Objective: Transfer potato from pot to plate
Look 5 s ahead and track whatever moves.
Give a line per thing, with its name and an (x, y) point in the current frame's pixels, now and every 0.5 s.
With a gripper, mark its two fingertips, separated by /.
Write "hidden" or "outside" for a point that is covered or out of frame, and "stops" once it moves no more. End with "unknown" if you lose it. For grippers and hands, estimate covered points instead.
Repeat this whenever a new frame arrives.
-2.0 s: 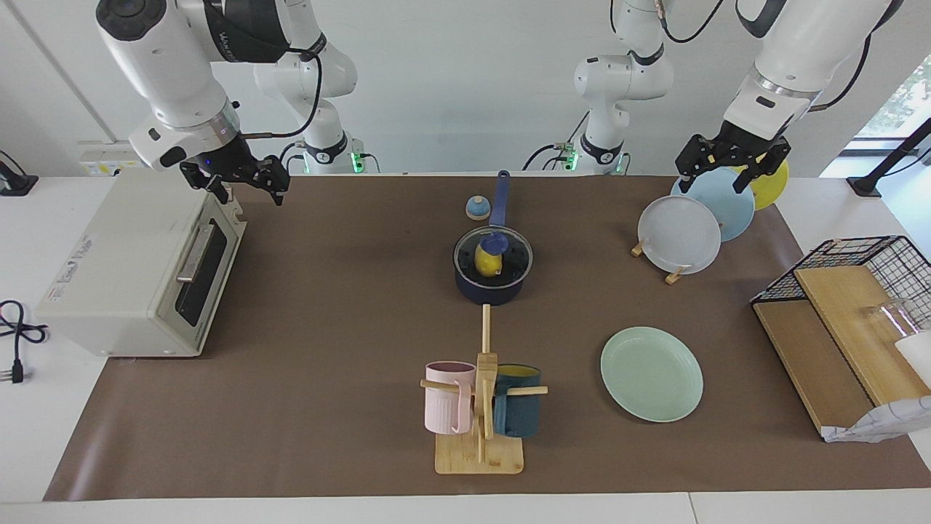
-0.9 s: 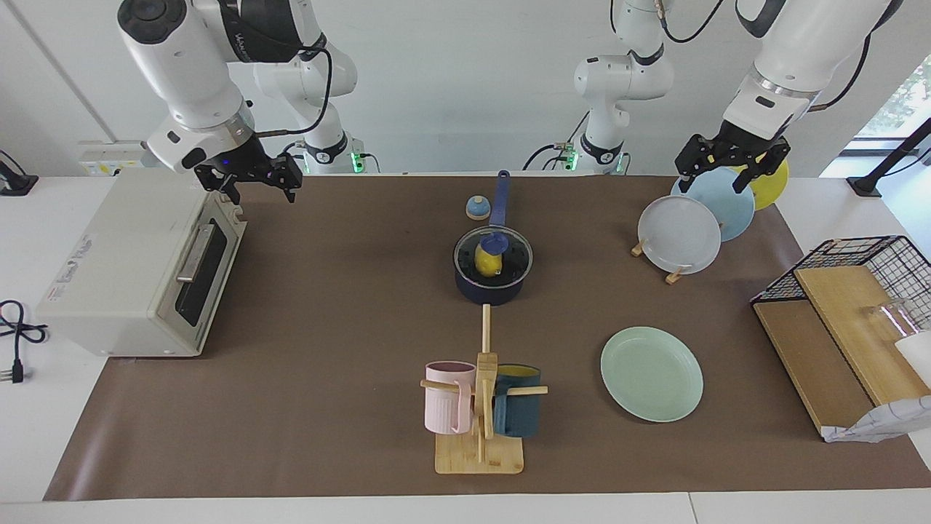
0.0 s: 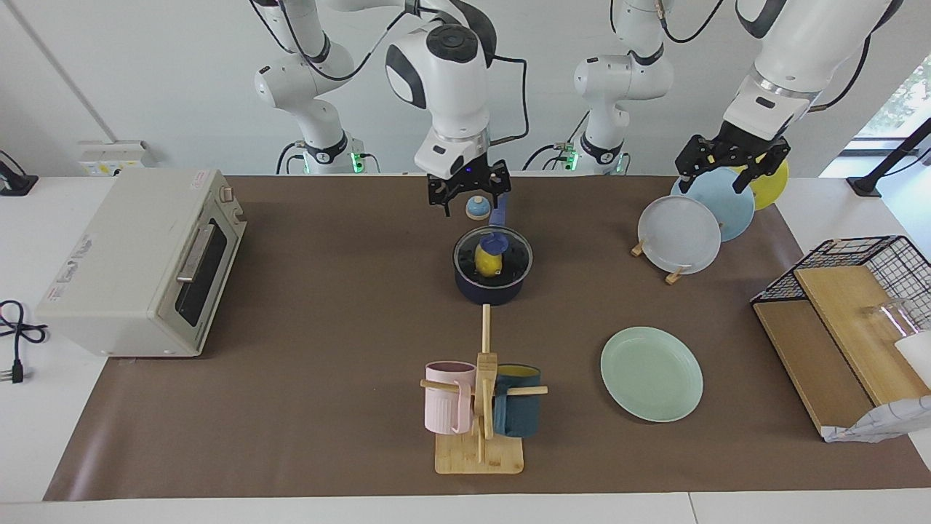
glass lid with blue knob: (493, 256) (493, 256) (493, 256) (493, 256) (495, 256) (496, 256) (495, 256) (490, 256) (484, 257) (372, 289) (307, 304)
robot's left gripper: (686, 190)/(736, 189) (686, 190)/(737, 189) (686, 190)/(736, 190) (686, 190)/(736, 190) (685, 190)/(736, 190) (685, 190)/(735, 190) (685, 190)/(735, 190) (685, 190)/(735, 190) (683, 190)/(733, 190) (610, 203)/(657, 202) (510, 218)/(553, 216)
robot's right gripper: (448, 214)/(492, 207) (477, 225)/(519, 217) (486, 239)/(525, 230) (481, 245)/(518, 235) (481, 246)/(513, 237) (477, 249)/(511, 238) (476, 252)/(509, 242) (479, 253)/(505, 245) (450, 261)/(477, 253) (352, 282)/(382, 273) (290, 302)/(319, 292)

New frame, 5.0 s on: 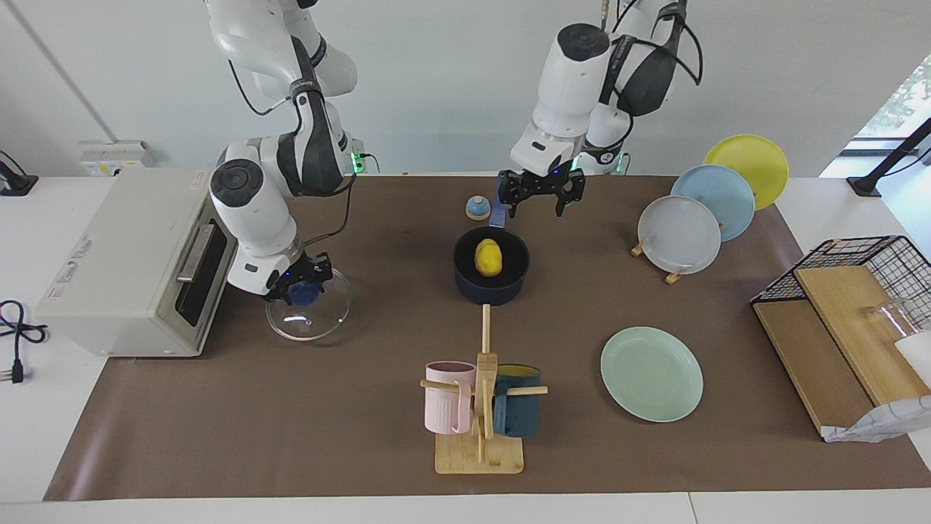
yellow potato: (489, 258) (489, 258) (489, 259) (490, 260) (490, 261) (491, 262) (502, 256) (567, 255) (651, 306) (662, 357) (661, 375)
robot's left gripper: (516, 215)/(559, 213) (476, 257)/(515, 254) (476, 261)/(514, 259) (477, 264)/(514, 261) (471, 264)/(507, 261) (479, 266)/(501, 265) (487, 263)/(509, 260) (557, 256)/(582, 252) (653, 314)/(678, 313) (657, 371)/(681, 371) (657, 380)/(681, 379)
robot's right gripper: (291, 300)/(321, 290) (288, 301)/(316, 291) (276, 300)/(317, 286) (253, 258)/(301, 247) (232, 189)/(286, 184) (214, 191)/(267, 190) (213, 192)/(266, 191) (207, 192)/(260, 191) stops

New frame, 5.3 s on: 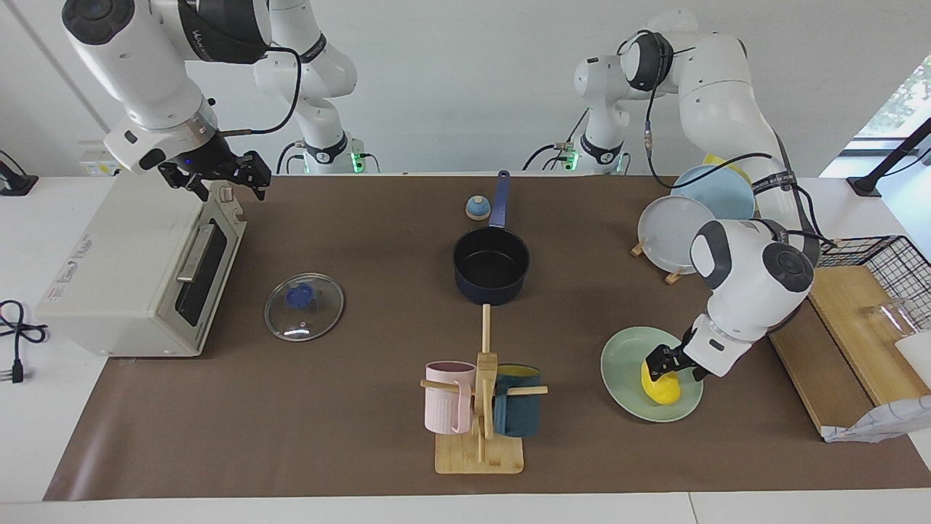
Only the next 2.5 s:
robot's left gripper: (655, 378)/(694, 378) (688, 344)/(735, 343) (730, 223)/(779, 221) (699, 187)/(745, 186) (708, 180)/(758, 178) (706, 188)/(755, 186)

